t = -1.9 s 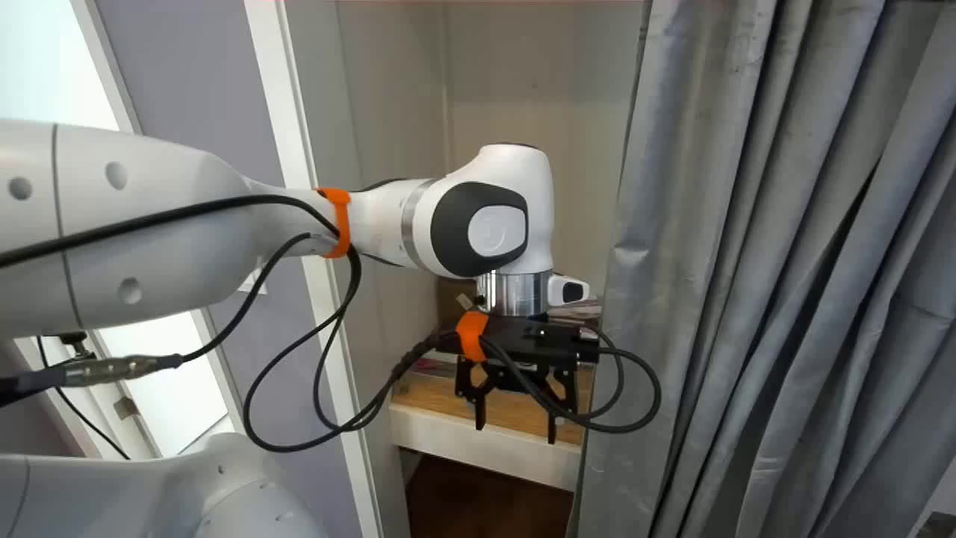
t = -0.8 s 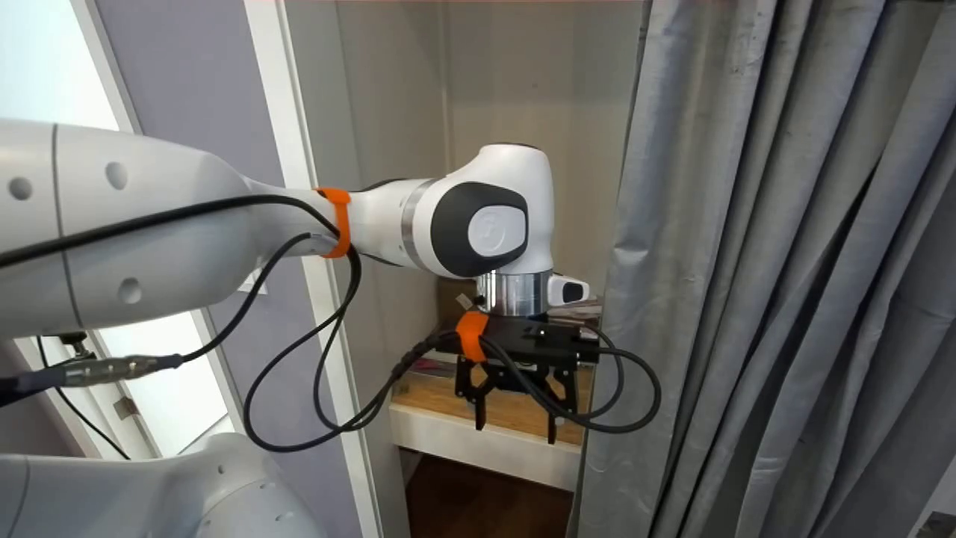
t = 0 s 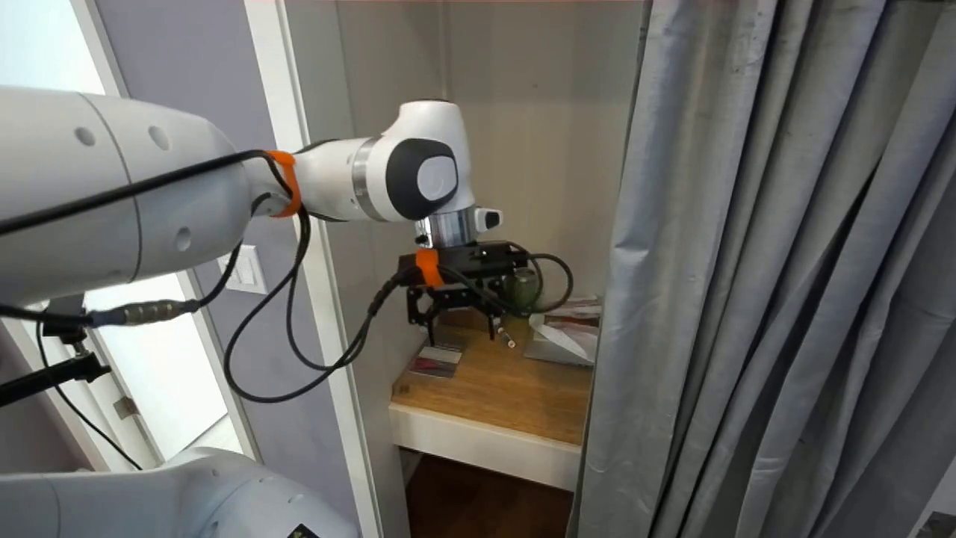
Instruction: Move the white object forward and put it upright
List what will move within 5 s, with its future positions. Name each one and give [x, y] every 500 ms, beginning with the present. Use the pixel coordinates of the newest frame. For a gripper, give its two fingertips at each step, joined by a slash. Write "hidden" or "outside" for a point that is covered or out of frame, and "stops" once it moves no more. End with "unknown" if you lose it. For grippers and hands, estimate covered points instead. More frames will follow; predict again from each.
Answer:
gripper: [491, 335]/[438, 341] [467, 280]/[424, 290] [467, 286]/[431, 292] [485, 290]/[453, 297] [488, 289]/[457, 297] [484, 289]/[455, 296] [496, 301]/[469, 308] [510, 310]/[484, 317] [513, 322]/[488, 329] stops

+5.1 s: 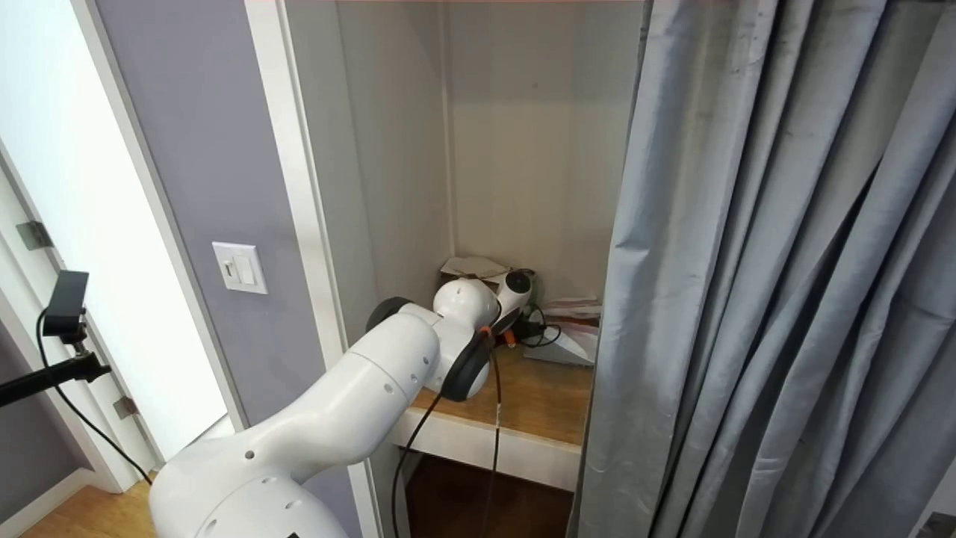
gripper: [509, 324]/[485, 330] [515, 328]/[492, 334] [508, 334]/[497, 337] [511, 336]/[504, 338] [515, 339]/[508, 340] [512, 339]/[504, 339] [513, 339]/[505, 339] [510, 351]/[502, 351] [513, 359]/[505, 359] [514, 368]/[506, 368] [523, 359]/[501, 361]

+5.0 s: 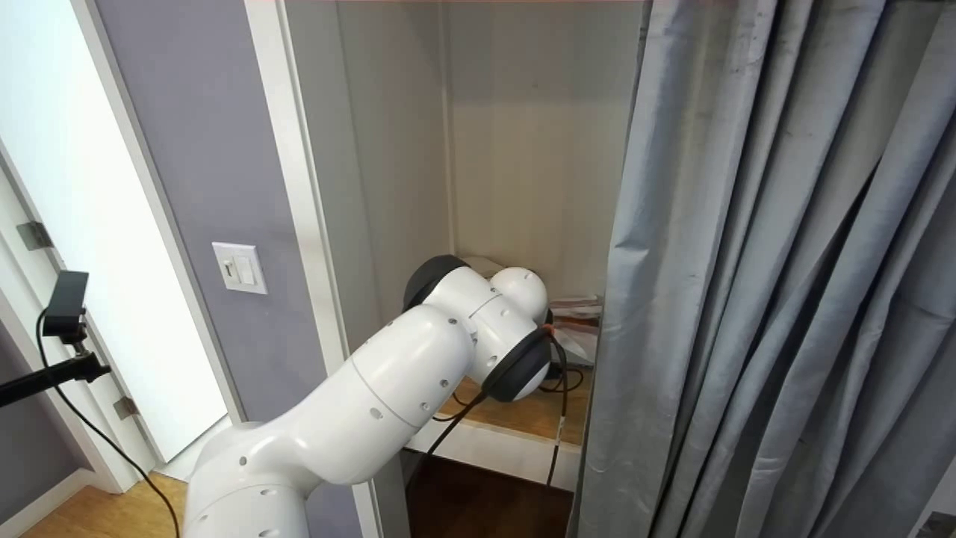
gripper: [523, 359]/[501, 361] [529, 339]/[501, 345] [519, 335]/[491, 344] [516, 344]/[488, 354] [516, 343]/[488, 355] [508, 350]/[479, 360] [513, 354]/[485, 364] [518, 359]/[490, 369] [515, 359]/[488, 368] [512, 367]/[491, 373] [509, 367]/[501, 369]

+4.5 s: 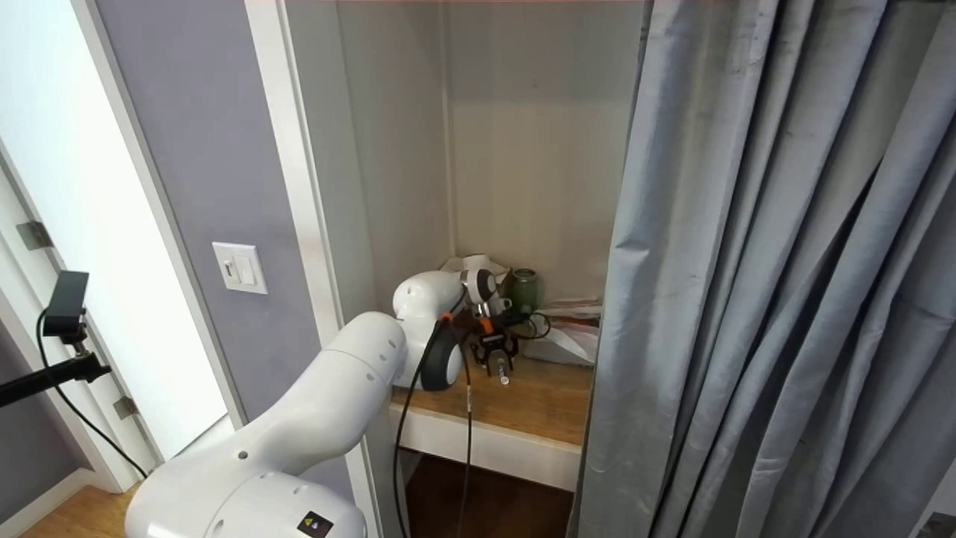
small white tube: [503, 371] [509, 365] [515, 359] [518, 350] [515, 342] hidden hidden hidden hidden [481, 327] [484, 329]
gripper: [512, 368]/[491, 374] [510, 367]/[502, 369] [517, 355]/[510, 357] [522, 345]/[514, 346] [517, 333]/[510, 334] [510, 330]/[503, 331] [503, 335]/[496, 337] [499, 336]/[492, 338] [482, 325]/[475, 327] stops

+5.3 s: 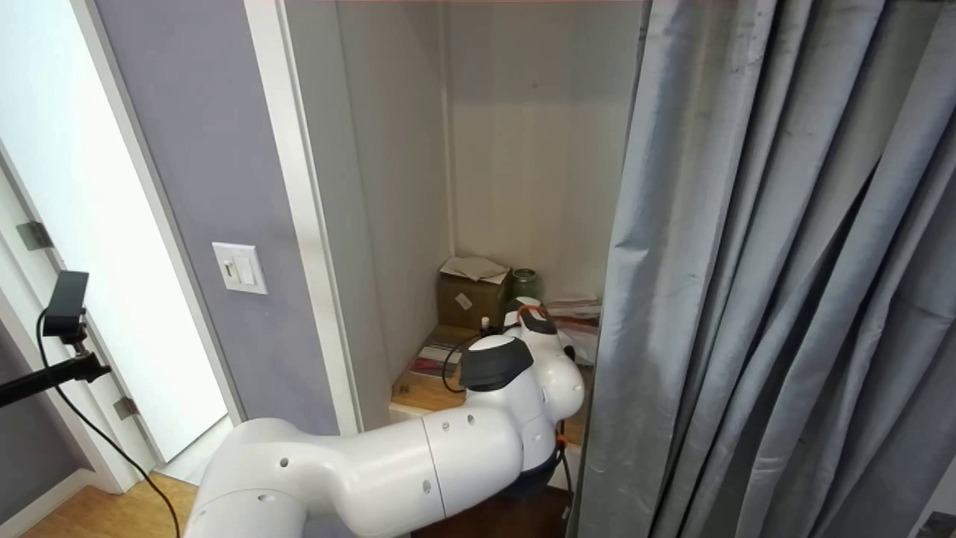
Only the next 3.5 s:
gripper: [488, 331]/[481, 334] [489, 338]/[482, 340] [489, 338]/[482, 341] [493, 339]/[481, 346] [507, 335]/[487, 347] [514, 326]/[495, 342] [519, 319]/[500, 336] [509, 329]/[484, 341]

